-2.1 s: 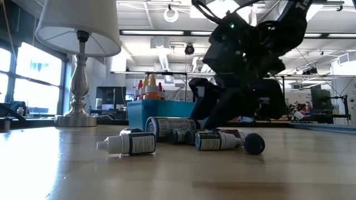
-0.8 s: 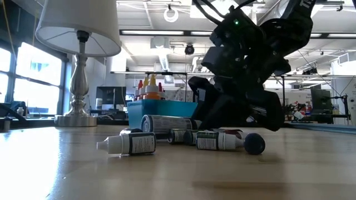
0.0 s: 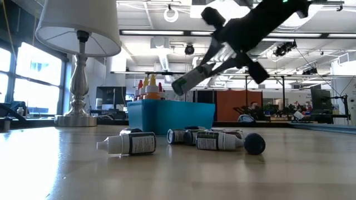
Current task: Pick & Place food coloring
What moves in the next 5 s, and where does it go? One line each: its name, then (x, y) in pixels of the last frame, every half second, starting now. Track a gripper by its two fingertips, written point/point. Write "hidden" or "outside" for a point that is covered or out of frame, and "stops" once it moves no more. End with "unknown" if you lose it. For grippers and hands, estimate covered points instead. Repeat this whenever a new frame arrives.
large green-tipped food coloring bottle: (192, 79) (177, 94) (178, 104) (174, 104) (165, 102) stops
small dark blue dropper bottle: (254, 144) (254, 144) (254, 144) (254, 144) (254, 144) (254, 144) (254, 144) (254, 144) (287, 151) (308, 154) (301, 153)
small red dropper bottle: (229, 138) (229, 138) (229, 138) (229, 138) (229, 138) (229, 138) (229, 138) (229, 138) (271, 144) (280, 146) (277, 146)
small red dropper bottle with white label: (222, 136) (222, 136) (222, 136) (222, 136) (222, 136) (222, 136) (222, 136) (222, 136) (301, 143) (312, 144) (311, 144)
small dark dropper bottle: hidden hidden hidden hidden hidden hidden hidden hidden (214, 134) (200, 94) (189, 97)
robot's right gripper: (207, 75)/(201, 67) (186, 90)/(179, 84) (185, 97)/(177, 92) (184, 97)/(174, 91) (178, 92)/(166, 83) (169, 71)/(160, 59) (226, 39)/(213, 40) (218, 106)/(207, 104) (215, 138)/(206, 133) (202, 101)/(199, 99) (187, 98)/(185, 96)

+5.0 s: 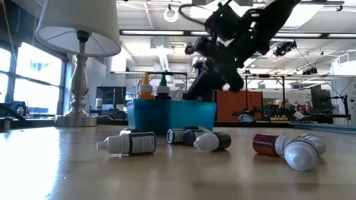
small dark blue dropper bottle: (301, 153) (303, 154) (304, 154) (304, 154) (302, 154) (309, 155) stops
small red dropper bottle: (277, 146) (278, 146) (280, 146) (279, 146) (269, 146) (264, 146) (249, 145) stops
small red dropper bottle with white label: (311, 144) (313, 144) (313, 144) (311, 144) (292, 143) (236, 127) (211, 134) stops
small white-capped dropper bottle: hidden hidden hidden hidden hidden hidden hidden hidden hidden (32, 122) (163, 71)
robot's left gripper: outside (130, 0)/outside outside outside (109, 26)/(105, 7) (47, 73)/(29, 45) (45, 79)/(30, 56) outside outside (33, 133)/(27, 134) (177, 69)/(178, 69)
robot's right gripper: (187, 98)/(185, 96) (246, 77)/(228, 75) (322, 90)/(280, 94) (325, 153)/(283, 149) (306, 156)/(291, 154) (238, 77)/(229, 76) (219, 83)/(216, 83) (216, 91)/(206, 87) (215, 90)/(206, 86) (219, 79)/(210, 76) (261, 70)/(249, 72)

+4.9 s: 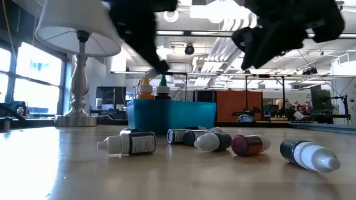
small red dropper bottle with white label: (211, 134) (211, 134) (211, 134) (211, 134) (209, 129) (199, 101) (189, 73) (182, 56) hidden hidden hidden
small white-capped dropper bottle: (157, 69) (184, 78) hidden hidden hidden hidden hidden hidden hidden hidden hidden
robot's left gripper: (162, 73)/(163, 73) (188, 79)/(189, 79) (188, 97)/(189, 98) (197, 52)/(201, 50) (194, 33)/(197, 28) (183, 37)/(186, 32) (147, 19)/(151, 15) (144, 8)/(147, 2) (143, 8)/(146, 4) (143, 8)/(147, 4) outside
robot's right gripper: (254, 67)/(242, 68) (273, 69)/(259, 71) (262, 83)/(248, 80) (229, 85)/(216, 83) (216, 133)/(203, 128) (221, 145)/(212, 142) (201, 101)/(196, 99) (182, 89)/(181, 88) (184, 89)/(182, 87) (245, 71)/(228, 73) (278, 87)/(258, 87)

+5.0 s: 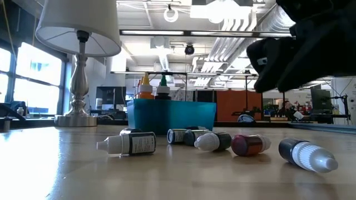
small red dropper bottle: (251, 145) (251, 145) (245, 143) (224, 92) (195, 60) (196, 97) hidden hidden hidden hidden hidden
small dark dropper bottle: (131, 136) (131, 136) (131, 136) (131, 136) (131, 136) (131, 136) (131, 136) (132, 136) (133, 136) (170, 99) (190, 79)
robot's left gripper: outside (149, 31)/(147, 11) (148, 58)/(145, 37) (148, 59)/(146, 37) (147, 60)/(148, 36) (148, 61)/(149, 39) (127, 97)/(116, 92) (140, 115)/(129, 118) (136, 141)/(123, 148) (153, 128)/(152, 128) (199, 61)/(201, 62)
robot's right gripper: (278, 87)/(258, 87) (273, 103)/(252, 101) (251, 145)/(232, 139) (246, 151)/(234, 147) (190, 68)/(189, 66) (192, 99)/(192, 97) (186, 87)/(185, 84) (191, 77)/(189, 74) (205, 47)/(202, 46) outside/(240, 0) outside

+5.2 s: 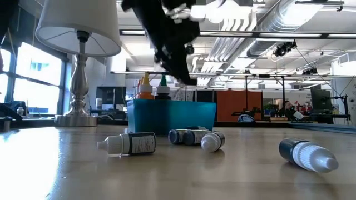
small dark blue dropper bottle: (307, 155) (308, 155) (309, 155) (305, 154) (299, 146) (310, 146) (319, 146) (320, 145) (330, 146) (337, 145) (345, 145)
robot's left gripper: (188, 84)/(189, 84) (187, 95)/(190, 96) (203, 52)/(207, 49) (209, 40)/(213, 37) (209, 40)/(213, 37) (208, 41)/(212, 38) (208, 41)/(212, 38) (209, 41)/(212, 38) (210, 40)/(213, 37) (197, 43)/(201, 40) (165, 39)/(168, 36)
robot's right gripper: outside outside outside/(331, 23) (295, 124)/(257, 121) (289, 155)/(252, 148) (280, 117)/(257, 115) (305, 132)/(278, 131) (344, 122)/(311, 119) (341, 132)/(306, 127) (324, 175)/(306, 170) (296, 150)/(295, 150)

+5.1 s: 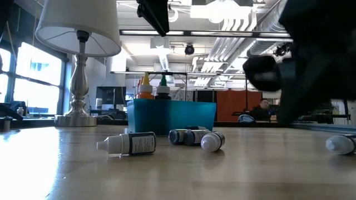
small dark blue dropper bottle: (346, 144) (346, 144) (336, 143) (279, 103) (204, 45) hidden hidden hidden hidden hidden hidden
small black dropper bottle with white label: (127, 144) (127, 144) (127, 144) (127, 144) (127, 144) (127, 144) (127, 144) (127, 144) (120, 145) (110, 146) (100, 147)
robot's left gripper: (166, 37)/(168, 34) (165, 37)/(168, 34) (165, 37)/(168, 34) (164, 36)/(167, 33) (152, 23)/(155, 18) (149, 25)/(152, 23) (121, 5)/(124, 3) (140, 43)/(145, 30) (151, 125)/(158, 123) (141, 146)/(147, 146) (176, 120)/(189, 113)
robot's right gripper: (285, 127)/(284, 127) (349, 121)/(317, 119) outside/(324, 151) (296, 125)/(286, 123) (185, 81)/(186, 80) (188, 111)/(187, 107) (210, 56)/(208, 55) (226, 71)/(223, 71) (218, 48)/(216, 48) (218, 39)/(216, 40) (218, 38)/(216, 39)

